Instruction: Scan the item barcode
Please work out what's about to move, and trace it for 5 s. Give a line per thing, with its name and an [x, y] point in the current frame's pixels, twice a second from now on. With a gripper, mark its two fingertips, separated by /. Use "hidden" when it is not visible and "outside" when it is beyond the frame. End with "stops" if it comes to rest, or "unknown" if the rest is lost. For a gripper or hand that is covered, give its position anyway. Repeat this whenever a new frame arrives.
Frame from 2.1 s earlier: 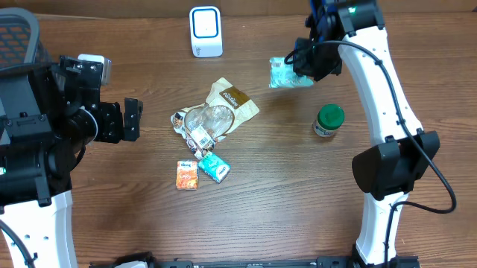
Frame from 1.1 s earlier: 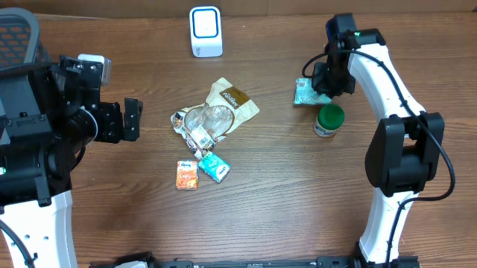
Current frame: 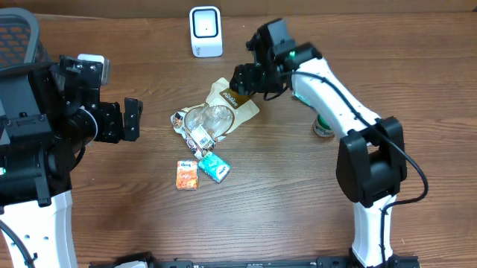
beige snack bag with clear window: [214, 117] [214, 117] [212, 117] [198, 118] stops
robot's left gripper: [94, 101]/[142, 106] [94, 101]/[142, 106] [94, 101]/[142, 106] [94, 101]/[142, 106] [94, 101]/[142, 106] [94, 101]/[142, 105] [122, 94]/[138, 96] [153, 99]/[153, 99] [184, 105]/[184, 105] [190, 113]/[190, 113] [167, 111]/[167, 111]
robot's right gripper: [234, 89]/[255, 87] [234, 96]/[253, 91] [232, 108]/[249, 105] [241, 120]/[241, 120] [233, 105]/[241, 104] [238, 94]/[247, 94] [246, 89]/[258, 88] [246, 90]/[259, 89] [247, 92]/[260, 91] stops

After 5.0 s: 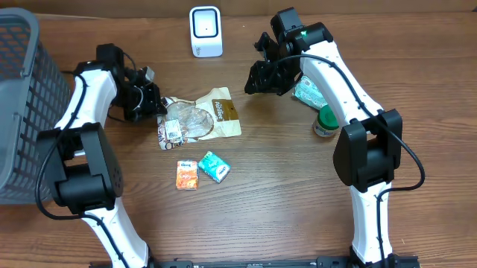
beige snack bag with clear window: [198, 118] [203, 117] [206, 116] [206, 116] [206, 117] [206, 118] [206, 118] [212, 86] [252, 43] [263, 20] hidden
robot's left gripper: [167, 111]/[167, 111] [172, 123]/[172, 122] [174, 125]/[174, 125] [174, 126]/[174, 126] [174, 126]/[174, 126] [174, 128]/[174, 128] [159, 108]/[160, 107] [158, 92]/[159, 92] [129, 100]/[161, 91] [102, 104]/[140, 99] [100, 105]/[138, 99]
robot's right gripper: [248, 94]/[261, 93] [248, 92]/[261, 91] [233, 79]/[255, 76] [225, 95]/[240, 94] [211, 113]/[223, 110] [215, 113]/[219, 112] [221, 112]/[224, 112] [229, 87]/[231, 87] [280, 53]/[281, 52] [291, 32]/[294, 30] outside

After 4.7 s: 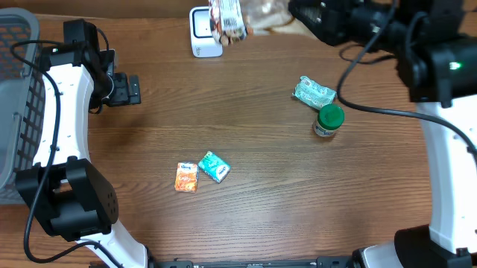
beige snack bag with clear window: [267, 11] hidden hidden hidden hidden [250, 0] [278, 20] [318, 53] [329, 75] [327, 83] [336, 82]
robot's right gripper: [290, 14]/[294, 12] outside [215, 4]/[216, 1] [206, 7]/[207, 4] [206, 10]/[206, 7] outside [310, 24]/[314, 24] [324, 61]/[327, 62] [332, 56]/[350, 72] [293, 64]/[325, 66] [330, 48]/[369, 48]

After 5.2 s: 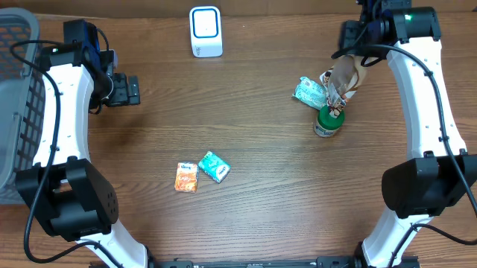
beige snack bag with clear window: [345, 79] [346, 74] [340, 67] [307, 82] [336, 88] [336, 87] [337, 86] [341, 72] [343, 38] [352, 43] [359, 52]
robot's right gripper: [342, 48]/[360, 48] [323, 51]/[361, 43] [318, 49]/[356, 27] [319, 44]/[361, 41] [322, 56]/[363, 54] [334, 55]/[337, 55] [315, 58]/[354, 54] [317, 52]/[357, 35] [338, 9]/outside outside outside

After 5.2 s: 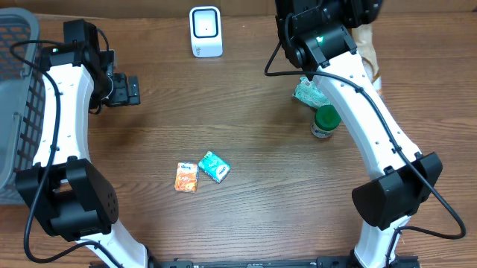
light teal wipes packet: [315, 92] [315, 92] [315, 93] [315, 93] [315, 94] [317, 93] [317, 93] [317, 93] [328, 97] [350, 107] [377, 124]
beige snack bag with clear window: [362, 56] [338, 74] [311, 86] [284, 95] [256, 104] [250, 106] [250, 106] [253, 106] [276, 108] [307, 111] [317, 112]
jar with green lid: [326, 121] [326, 121] [326, 121] [326, 121] [326, 121] hidden [326, 121] [326, 121] [332, 124] [340, 128] [341, 128]
robot's right gripper: [353, 0]/outside [327, 11]/outside [317, 27]/[317, 27] [308, 23]/[349, 7] [291, 33]/[327, 18] [223, 88]/[238, 83] [206, 110]/[221, 104] [216, 112]/[231, 107] [245, 102]/[262, 100] [281, 92]/[300, 94] [290, 87]/[312, 90]

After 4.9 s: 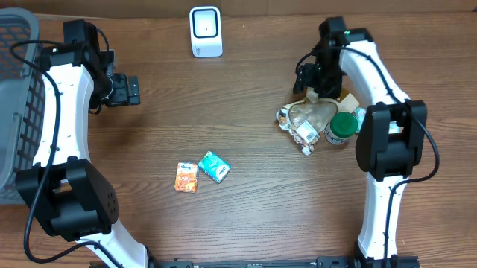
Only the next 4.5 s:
small teal tissue pack: [214, 167] [214, 167] [214, 167] [214, 167] [214, 167] [211, 163] [204, 126] [214, 97] [224, 69] [230, 51]
robot's right gripper: [294, 92]/[316, 96] [255, 96]/[273, 95] [218, 162]/[236, 157] [221, 162]/[235, 154] [223, 172]/[229, 169] [220, 178]/[220, 178] [221, 130]/[221, 130] [227, 123]/[227, 123] [234, 131]/[234, 131] [249, 4]/[249, 4]

